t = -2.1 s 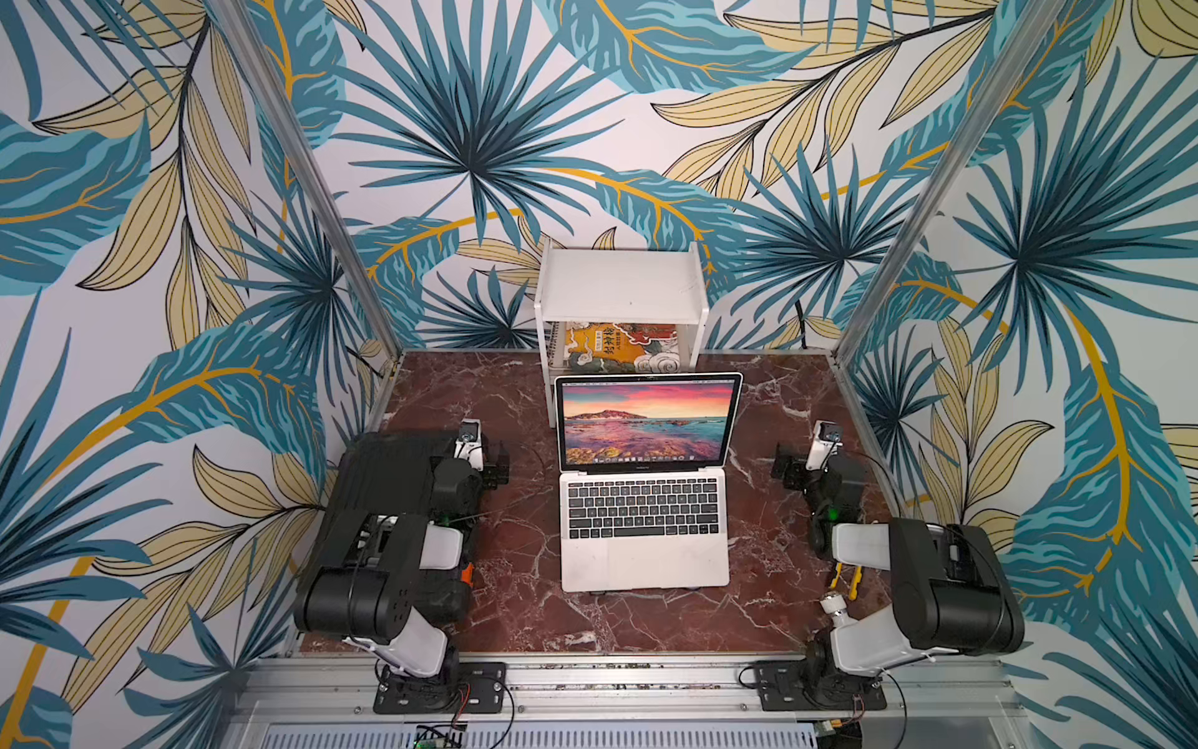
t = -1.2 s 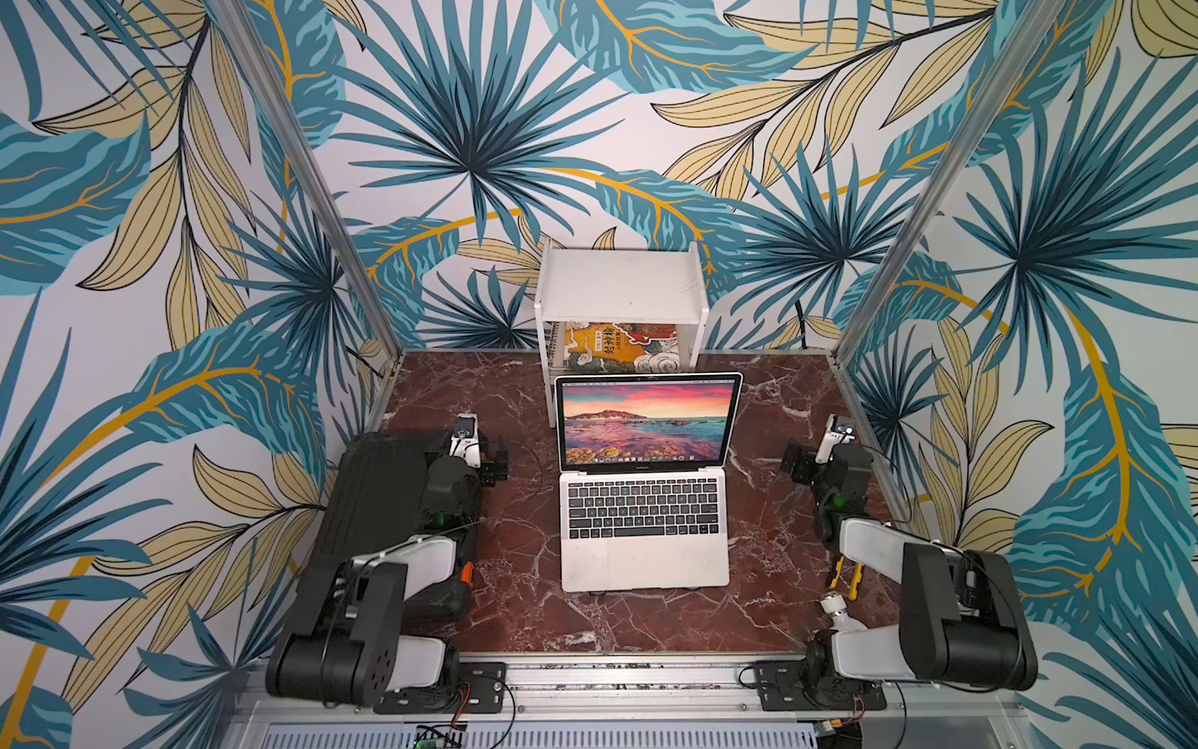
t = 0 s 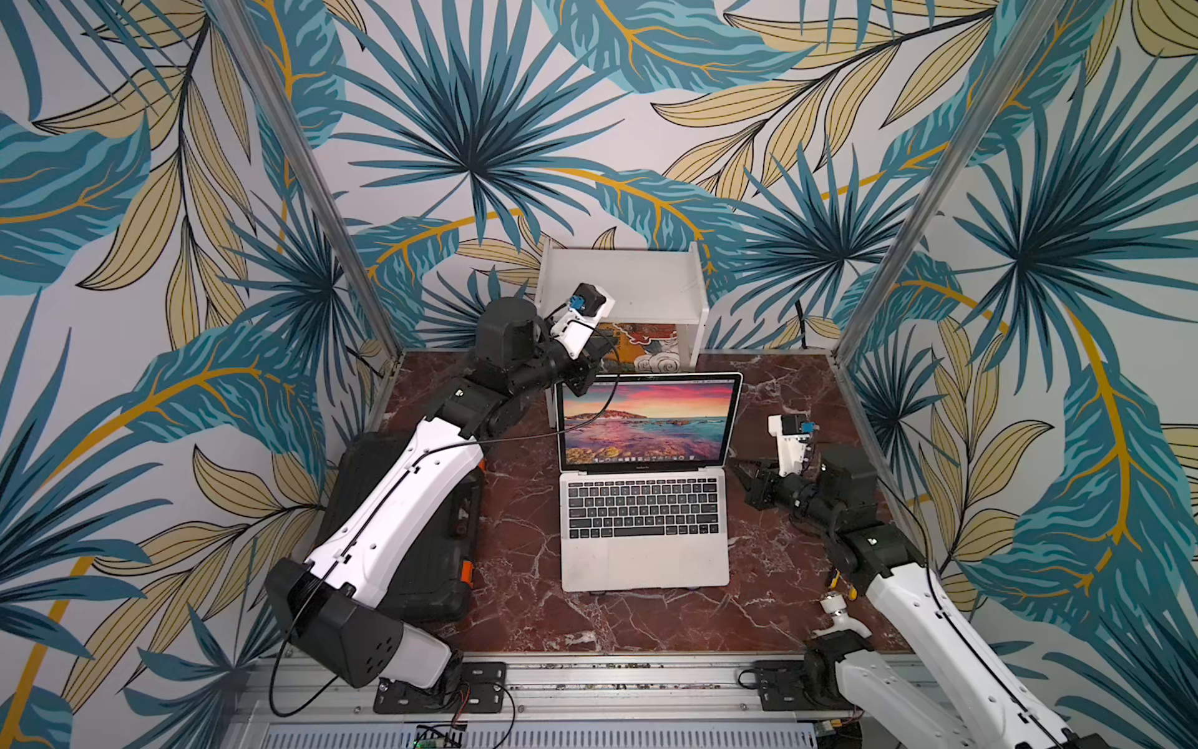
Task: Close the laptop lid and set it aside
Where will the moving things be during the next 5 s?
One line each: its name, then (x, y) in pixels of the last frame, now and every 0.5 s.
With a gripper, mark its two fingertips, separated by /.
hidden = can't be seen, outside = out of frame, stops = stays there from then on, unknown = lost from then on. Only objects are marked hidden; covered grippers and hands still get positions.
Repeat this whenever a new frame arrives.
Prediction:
robot's left gripper: (609, 334)/(614, 339) (631, 331)/(632, 332) (644, 349)/(645, 350) (651, 359)/(652, 360) (652, 367)/(653, 368) (655, 375)/(656, 376) (648, 312)/(670, 355) (647, 368)/(654, 408) (653, 384)/(658, 422) (663, 408)/(667, 441) (666, 419)/(670, 455)
robot's right gripper: (730, 461)/(731, 461) (707, 457)/(708, 457) (698, 462)/(699, 462) (699, 461)/(700, 461) (703, 458)/(703, 458) (706, 458)/(707, 457) (709, 458)/(712, 457) (710, 460)/(715, 458) (712, 459)/(716, 457) (711, 460)/(716, 459) (719, 467)/(726, 466)

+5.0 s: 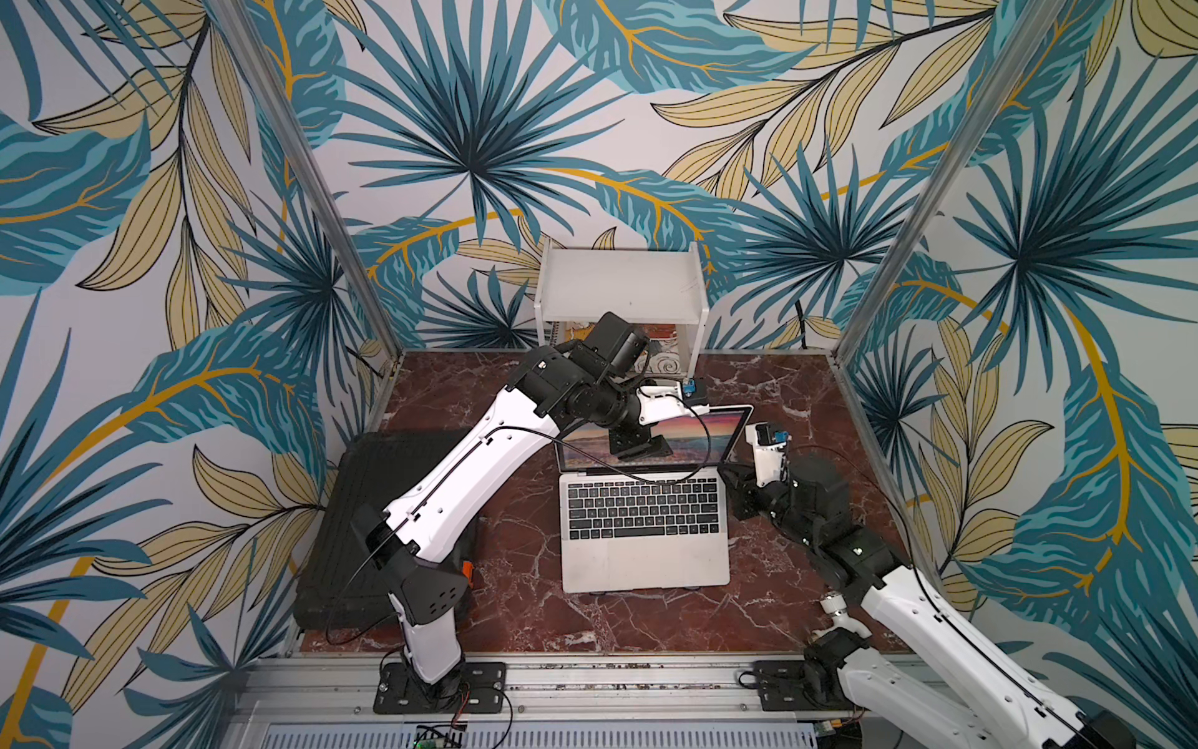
silver laptop: (648, 498) (649, 503) (650, 512) (651, 520) (651, 526) stops
robot's left gripper: (666, 419)/(670, 455) (668, 420)/(674, 455) (674, 441)/(680, 478) (683, 455)/(690, 495) (693, 497)/(697, 538) (699, 496)/(700, 550) (661, 430)/(682, 475) (640, 467)/(661, 501) (632, 483)/(654, 514) (626, 498)/(649, 528) (628, 497)/(652, 526)
robot's right gripper: (719, 467)/(726, 466) (802, 480)/(817, 482) (781, 420)/(796, 422) (755, 417)/(767, 417) (736, 427)/(747, 426) (717, 449)/(727, 448) (706, 468)/(714, 467) (705, 486)/(712, 485) (705, 490)/(713, 489) (704, 497)/(715, 495) (714, 495)/(733, 496)

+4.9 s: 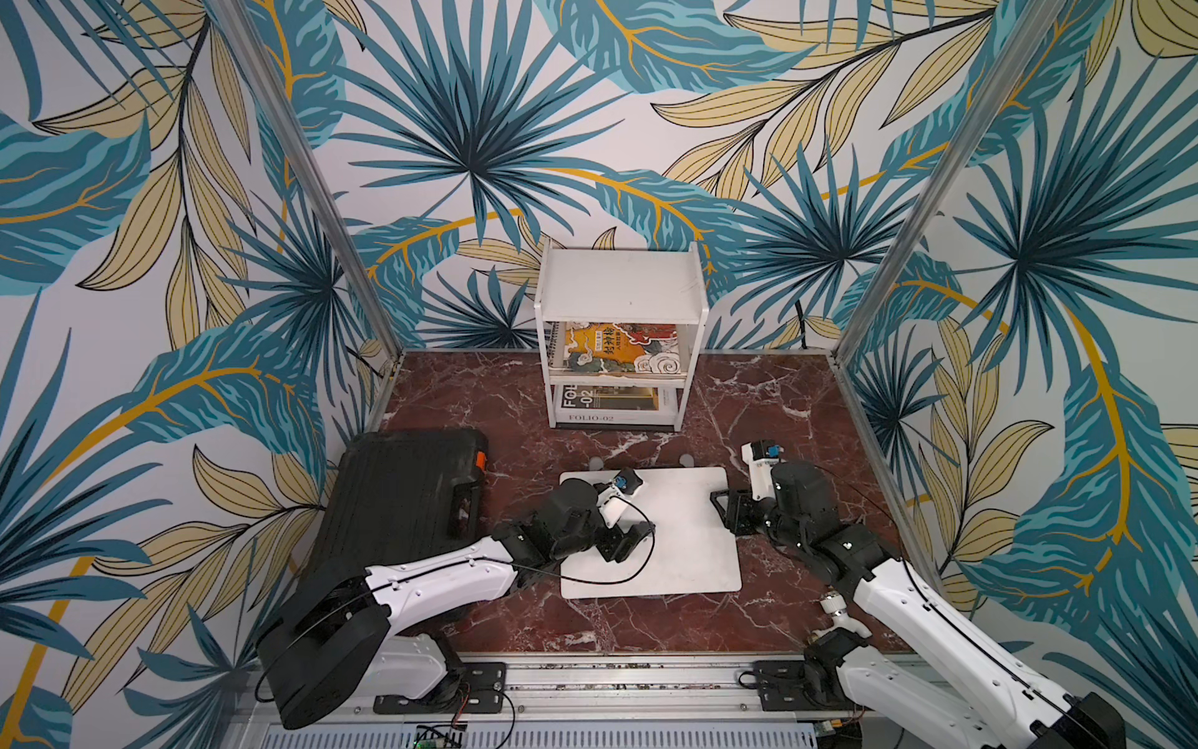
robot's left gripper: (627, 497)/(651, 526) (638, 509)/(661, 540) (626, 494)/(655, 527) (507, 430)/(549, 444) (511, 468)/(542, 474) (534, 491)/(560, 496) (556, 502)/(574, 506) (565, 500)/(575, 503) stops
robot's right gripper: (712, 496)/(730, 496) (721, 486)/(743, 488) (760, 472)/(797, 482) (755, 445)/(774, 459) (739, 463)/(750, 474) (729, 478)/(737, 486) (723, 482)/(733, 485) (716, 488)/(725, 493) (715, 491)/(723, 497) (709, 491)/(713, 495) (711, 490)/(713, 493)

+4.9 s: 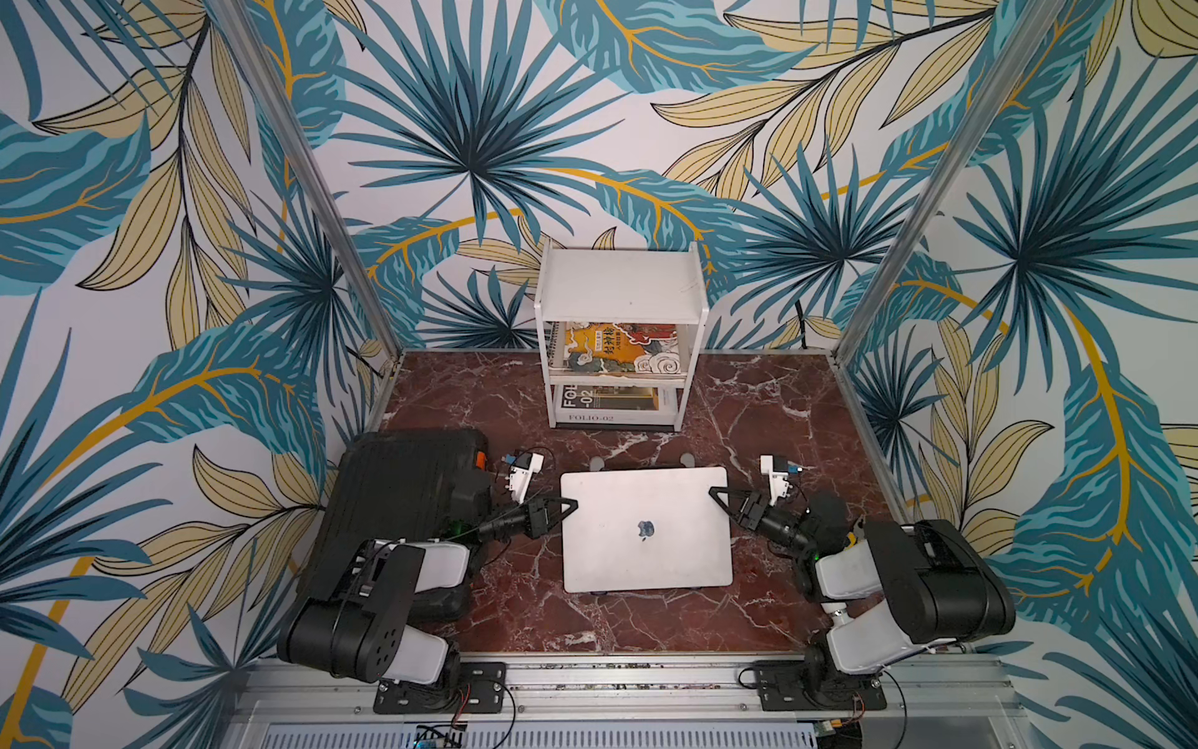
silver laptop: (646, 530) (647, 531) (647, 526) (646, 500) (644, 454) (648, 389) (648, 326) (640, 271) (629, 257) (623, 261) (621, 264)
robot's left gripper: (571, 504)/(576, 506) (571, 504)/(576, 505) (569, 503)/(574, 503) (567, 472)/(574, 471) (560, 426)/(573, 424) (557, 353)/(571, 350) (555, 292)/(566, 288) (555, 244)/(563, 238) (552, 229)/(558, 224) (543, 231)/(556, 223) (532, 227)/(553, 219)
robot's right gripper: (711, 490)/(713, 493) (712, 490)/(714, 492) (714, 487)/(716, 488) (720, 457)/(722, 460) (720, 413)/(722, 416) (734, 337)/(734, 341) (735, 281)/(735, 286) (722, 229)/(721, 234) (703, 219)/(703, 224) (693, 226)/(693, 232) (696, 237)/(696, 242)

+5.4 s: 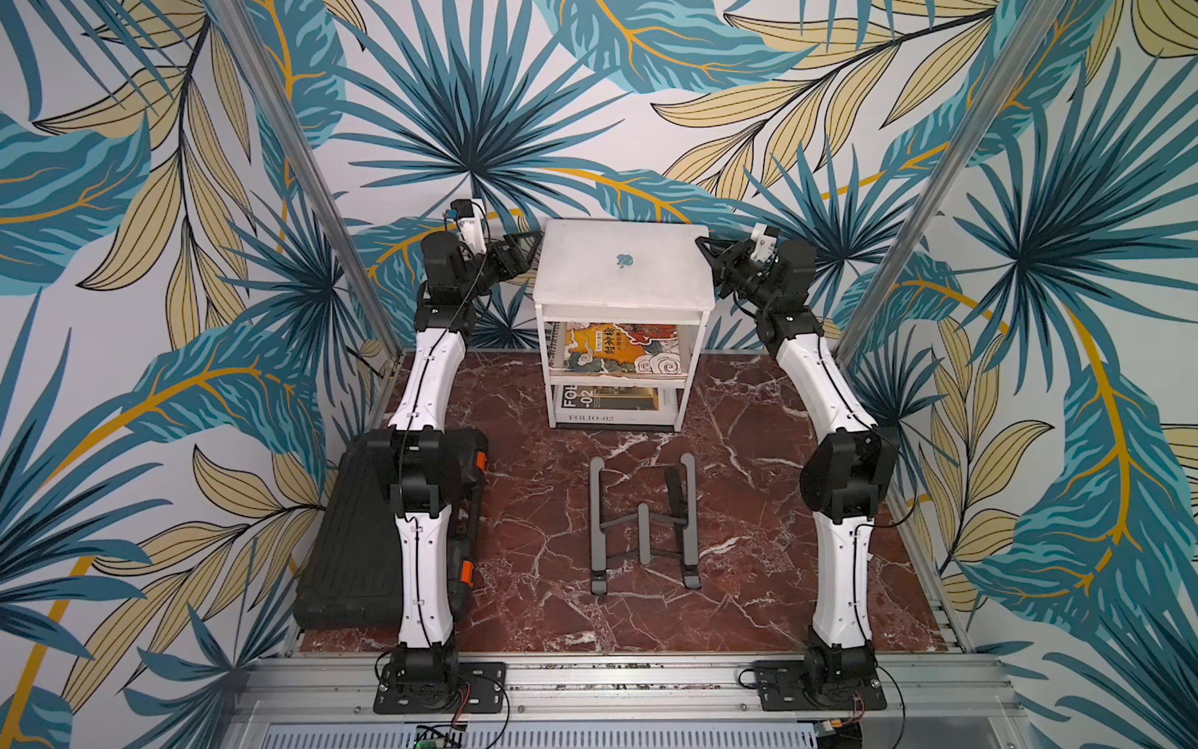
robot's left gripper: (514, 240)/(538, 232) (499, 231)/(527, 228) (508, 244)/(535, 241) (515, 255)/(541, 251) (509, 243)/(536, 240) (510, 245)/(537, 243) (508, 243)/(536, 242) (508, 250)/(542, 248) (509, 266)/(546, 264) stops
robot's right gripper: (699, 239)/(698, 245) (699, 240)/(698, 246) (700, 243)/(701, 254) (699, 245)/(701, 261) (698, 245)/(701, 267) (715, 249)/(721, 272) (738, 255)/(738, 256) (729, 269)/(729, 269) (718, 272)/(719, 273) stops

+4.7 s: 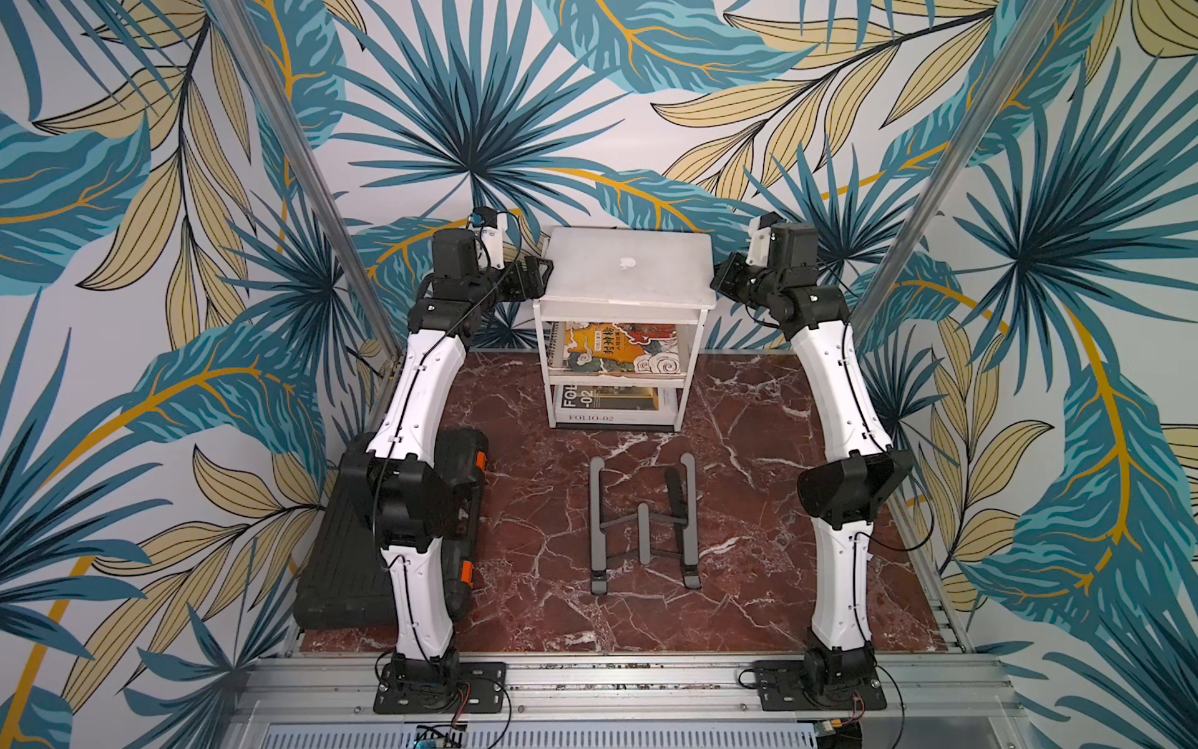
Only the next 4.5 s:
robot's left gripper: (514, 266)/(552, 264) (517, 266)/(554, 265) (520, 271)/(556, 269) (520, 272)/(556, 271) (488, 265)/(527, 262) (431, 320)/(488, 325) (418, 432)/(474, 433) (416, 471)/(472, 469) (437, 467)/(487, 468) (453, 433)/(500, 437)
robot's right gripper: (710, 270)/(711, 270) (710, 267)/(710, 267) (706, 263)/(707, 264) (703, 259)/(706, 261) (704, 281)/(719, 289) (760, 328)/(804, 338) (783, 438)/(838, 443) (808, 463)/(862, 479) (800, 458)/(850, 473) (792, 439)/(839, 449)

